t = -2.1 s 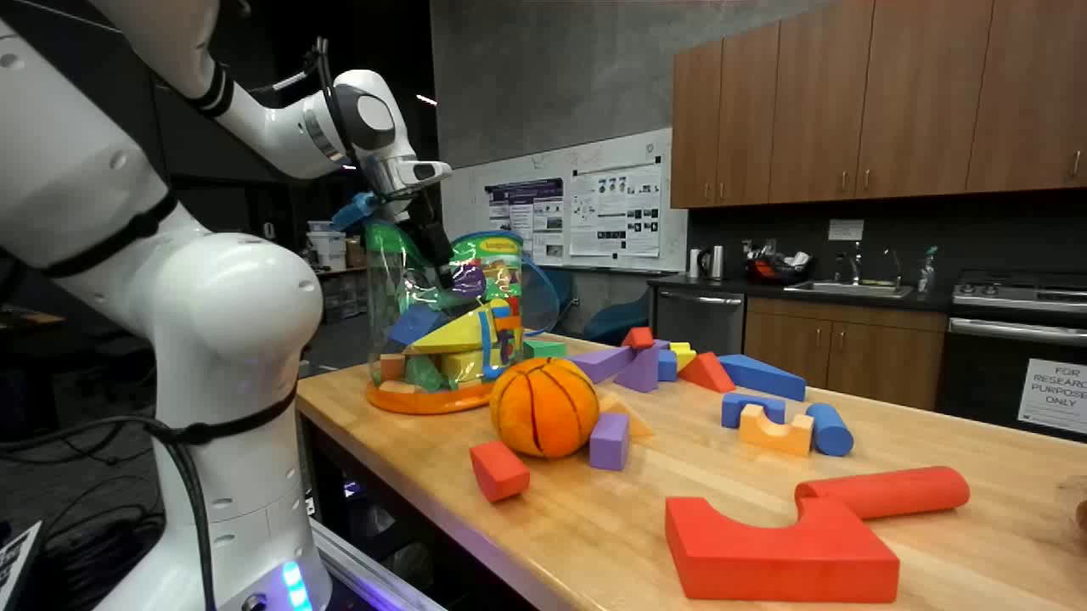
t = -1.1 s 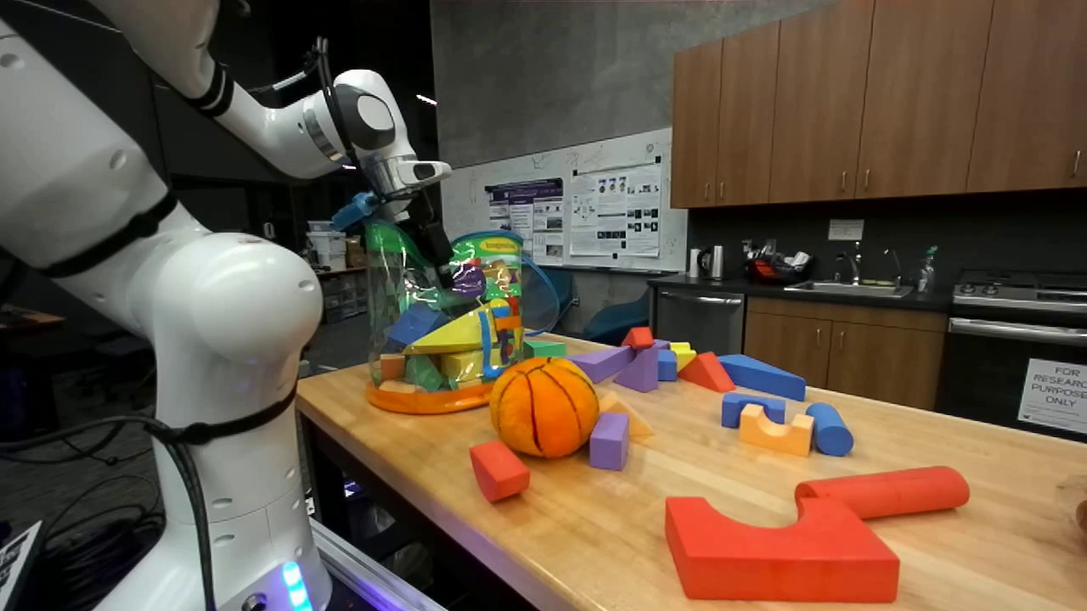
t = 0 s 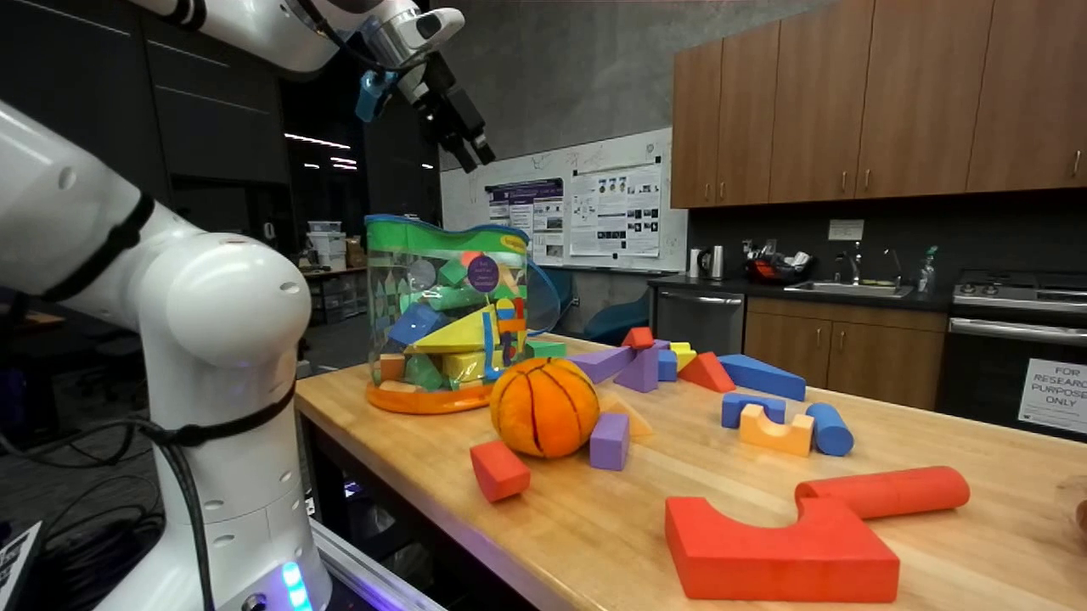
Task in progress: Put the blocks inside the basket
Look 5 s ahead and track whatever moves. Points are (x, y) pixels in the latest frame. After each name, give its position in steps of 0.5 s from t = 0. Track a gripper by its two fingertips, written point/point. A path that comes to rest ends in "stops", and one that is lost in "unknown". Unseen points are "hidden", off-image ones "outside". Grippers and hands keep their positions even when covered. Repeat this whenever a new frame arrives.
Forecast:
gripper: (492, 164)/(475, 171) (548, 163)/(535, 164) (650, 158)/(619, 155) (657, 165)/(625, 161) (687, 178)/(656, 174) (742, 168)/(707, 168) (769, 145)/(731, 149) (742, 187)/(704, 191) (680, 227)/(648, 231) (658, 265)/(634, 261) (659, 296)/(637, 285)

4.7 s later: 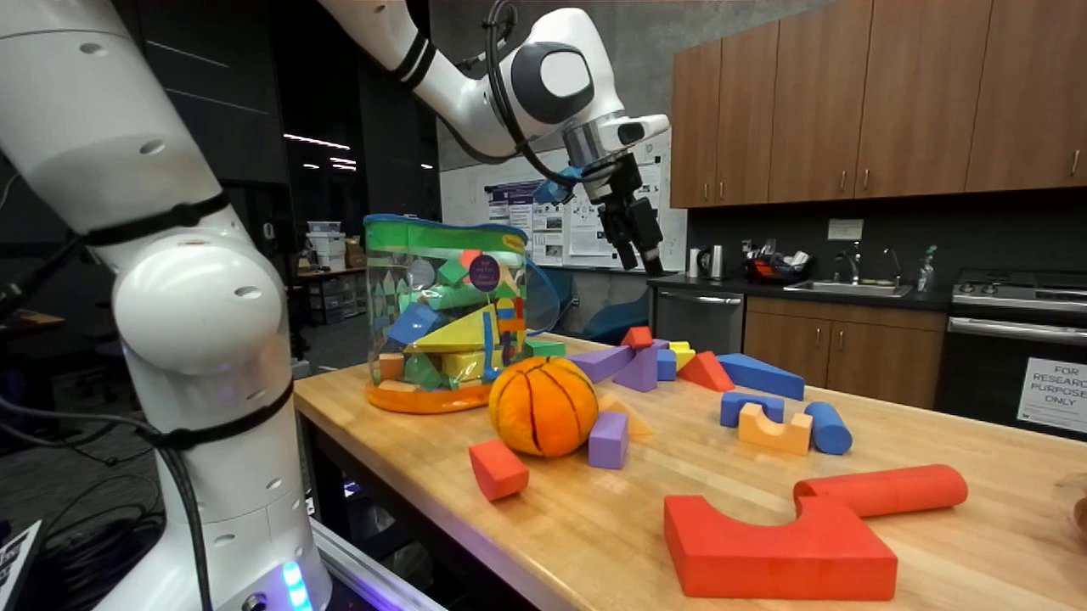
gripper: (657, 276)/(633, 270) (660, 310)/(637, 297) (659, 327)/(633, 314) (662, 322)/(636, 309) (668, 291)/(642, 281) (665, 282)/(639, 275) (664, 284)/(638, 276) (659, 317)/(633, 309) (667, 355)/(642, 346) (657, 367)/(630, 355) (662, 368)/(636, 354)

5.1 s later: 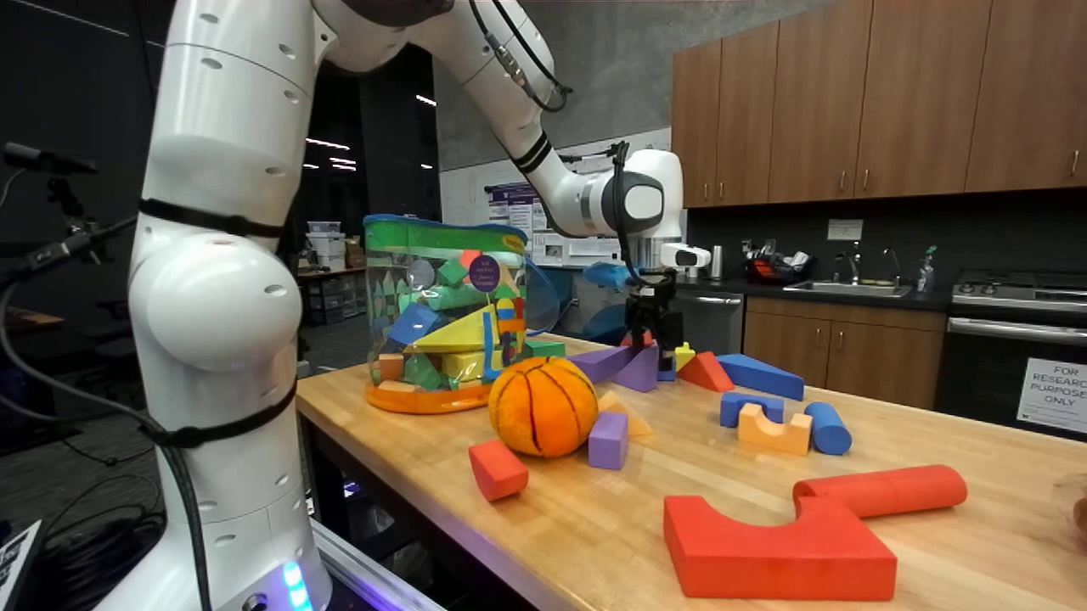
gripper: (664, 370)/(638, 356) (667, 377)/(641, 363) (661, 379)/(646, 370) (654, 376)/(654, 376) (662, 376)/(662, 376) (674, 375)/(666, 370) (676, 377)/(663, 370) (687, 368)/(661, 353) (680, 372)/(651, 356) (669, 373)/(637, 358) (660, 371)/(626, 357)

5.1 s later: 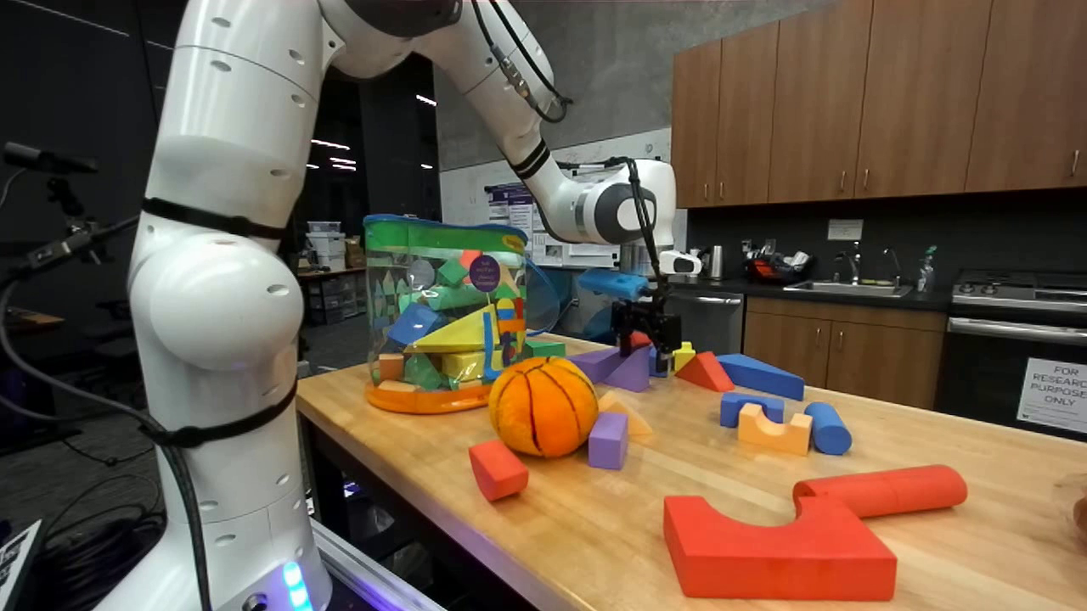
purple triangular block: (630, 370) (632, 370) (630, 372) (630, 372) (643, 370) (619, 334) (583, 294) (575, 259) (570, 217) (546, 179) (511, 177)
gripper: (659, 371)/(625, 358) (656, 378)/(622, 363) (652, 381)/(623, 368) (648, 380)/(628, 371) (664, 383)/(644, 375) (644, 346)/(629, 339) (590, 302)/(584, 296) (588, 271)/(587, 264) (584, 229)/(585, 221) (562, 182)/(560, 174) (525, 181)/(519, 174)

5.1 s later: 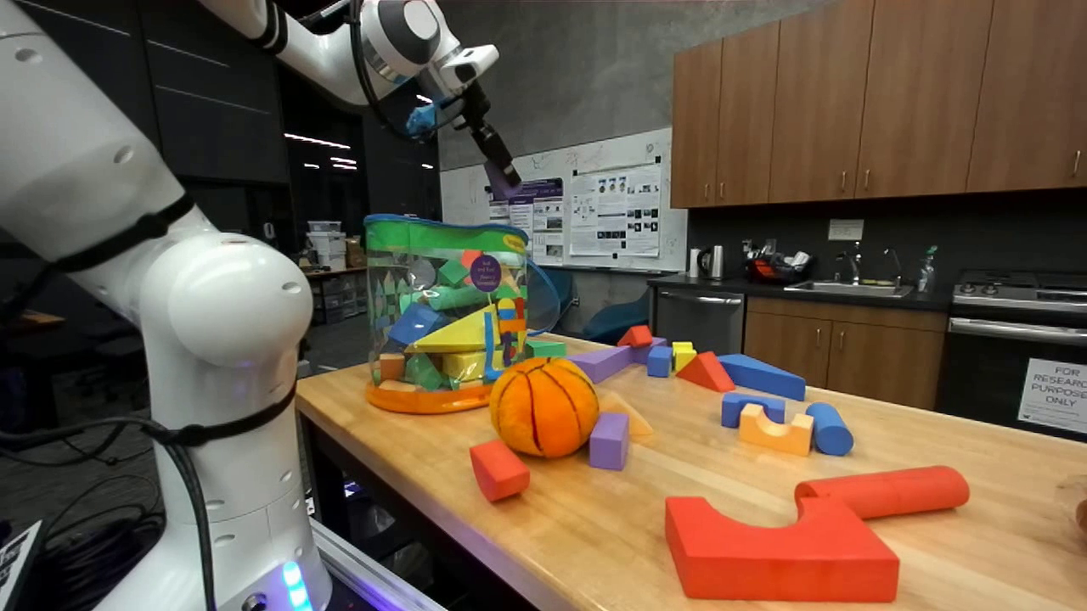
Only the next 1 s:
purple triangular block: (501, 178) (491, 200) (486, 244)
gripper: (517, 184)/(510, 178) (506, 203)/(496, 200) (506, 217)/(492, 213)

